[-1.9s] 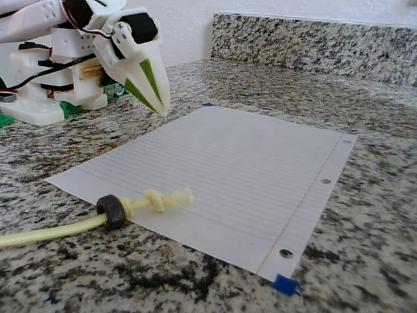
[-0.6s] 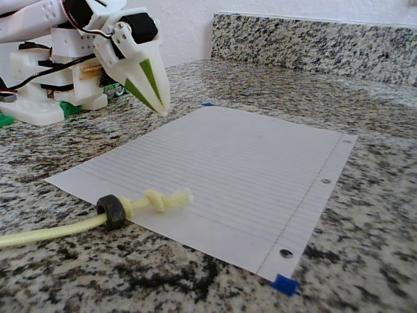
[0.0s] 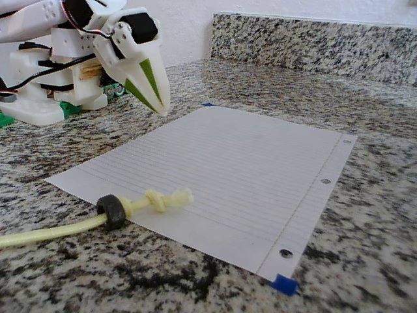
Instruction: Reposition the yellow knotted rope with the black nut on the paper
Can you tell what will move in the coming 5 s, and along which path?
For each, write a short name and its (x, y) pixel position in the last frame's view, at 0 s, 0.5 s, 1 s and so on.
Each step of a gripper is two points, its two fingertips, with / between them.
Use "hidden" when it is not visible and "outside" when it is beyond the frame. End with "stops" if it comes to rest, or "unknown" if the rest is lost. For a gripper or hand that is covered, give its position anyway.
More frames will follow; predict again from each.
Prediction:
yellow knotted rope with black nut: (99, 218) (99, 218) (99, 218) (99, 218) (99, 218) (99, 218) (99, 218) (99, 219) (99, 219) (95, 201) (85, 155)
white gripper with green markings: (162, 115)/(166, 115) (162, 115)/(166, 115) (170, 89)/(175, 88) (175, 75)/(179, 73) (161, 110)/(166, 110) (148, 145)/(154, 147) (147, 175)/(154, 180) (149, 198)/(157, 206) (149, 202)/(155, 211) (143, 184)/(148, 191) (130, 132)/(133, 137)

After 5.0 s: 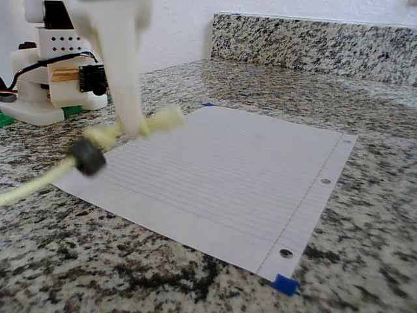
yellow knotted rope with black nut: (85, 155) (107, 132) (129, 110) (153, 89) (181, 79) (184, 95) (181, 118) (179, 138) (180, 145) (180, 151) (180, 152)
white gripper with green markings: (130, 132)/(133, 137) outside outside outside (184, 7)/(194, 0) (192, 30)/(202, 24) (202, 59)/(212, 53) (206, 84)/(218, 77) (191, 92)/(209, 79) (177, 100)/(200, 82) (154, 127)/(170, 117)

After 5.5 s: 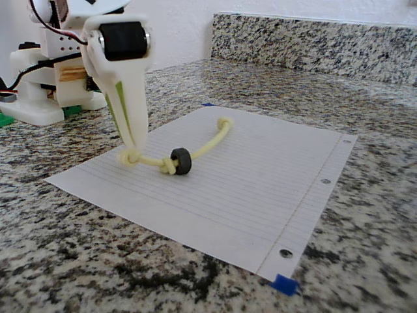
yellow knotted rope with black nut: (180, 152) (179, 153) (176, 154) (173, 155) (171, 155) (164, 136) (152, 89) (153, 73) (161, 78) (169, 84) (174, 89)
white gripper with green markings: (132, 153)/(140, 153) (130, 166)/(137, 164) (128, 168)/(136, 168) (126, 171)/(134, 172) (124, 171)/(131, 174) (114, 137)/(121, 140) (92, 49)/(100, 53) outside outside outside outside

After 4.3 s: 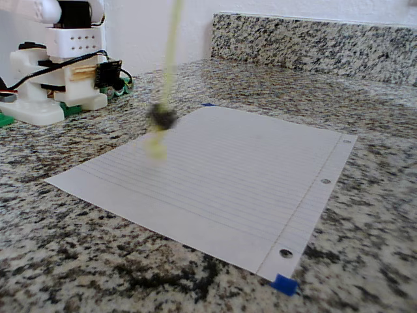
yellow knotted rope with black nut: (167, 82) (172, 87) (177, 92) (182, 107) (186, 125) (189, 144) (192, 150) stops
white gripper with green markings: outside outside (220, 12)/(208, 25) (218, 33)/(207, 45) (216, 59)/(206, 70) (214, 85)/(204, 95) (224, 77)/(214, 89) (217, 77)/(212, 83) (205, 81)/(206, 80) (194, 88)/(198, 82) (182, 97)/(187, 93)

